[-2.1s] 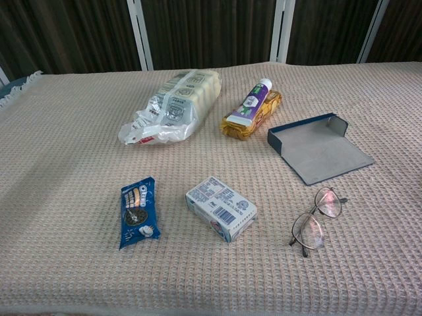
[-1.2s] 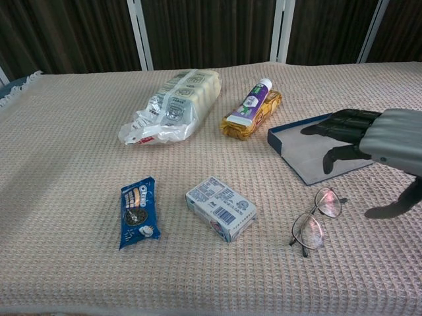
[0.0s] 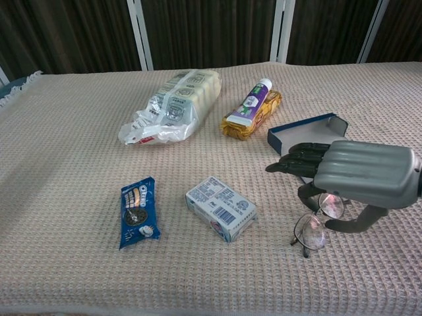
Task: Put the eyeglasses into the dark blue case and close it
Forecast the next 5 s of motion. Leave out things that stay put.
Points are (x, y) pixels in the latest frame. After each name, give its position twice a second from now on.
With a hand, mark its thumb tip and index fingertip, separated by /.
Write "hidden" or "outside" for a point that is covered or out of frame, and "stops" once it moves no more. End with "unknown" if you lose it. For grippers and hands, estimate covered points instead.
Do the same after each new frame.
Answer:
thin metal-framed eyeglasses: (320, 221) (328, 221) (326, 198) (334, 153) (330, 135) (322, 140) (313, 142) (313, 142) (313, 142) (312, 141) (311, 139)
grey five-fingered robot hand: (326, 224)/(316, 209) (326, 224)/(330, 215) (324, 198)/(329, 193) (332, 152)/(338, 147) (327, 134)/(332, 128) (320, 136)/(324, 131) (318, 135)/(309, 122) (325, 137)/(295, 108) (325, 143)/(294, 112) (313, 142)/(298, 121) (306, 135)/(299, 120)

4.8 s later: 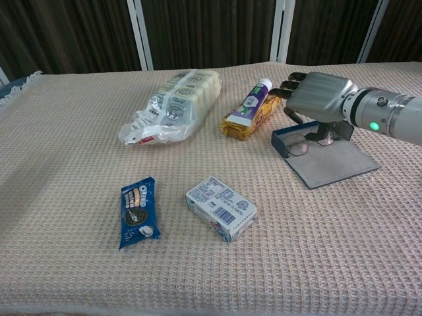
thin metal-framed eyeglasses: (310, 140) (311, 138) (309, 140) (308, 141) (308, 141) (305, 139) (299, 135) (296, 132) hidden hidden hidden
dark blue glasses case: (324, 151) (325, 151) (325, 152) (324, 153) (324, 153) (321, 151) (312, 144) (306, 137) (320, 143) (342, 157) (360, 164)
grey five-fingered robot hand: (306, 137)/(302, 123) (306, 131)/(295, 115) (326, 142)/(297, 111) (356, 170)/(324, 135) (359, 183)/(338, 155) (349, 181)/(333, 158) (337, 169)/(328, 153) (326, 153)/(326, 145) (330, 153)/(323, 140) (353, 162)/(343, 145) (368, 161)/(360, 144)

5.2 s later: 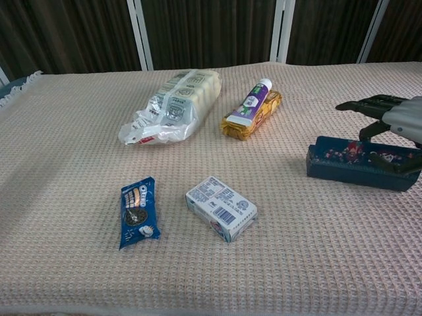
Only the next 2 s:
dark blue glasses case: (365, 164) (366, 155) stops
grey five-fingered robot hand: (370, 157)/(363, 140) (372, 146)/(365, 130) (381, 136)/(365, 133) (392, 136)/(371, 119) outside

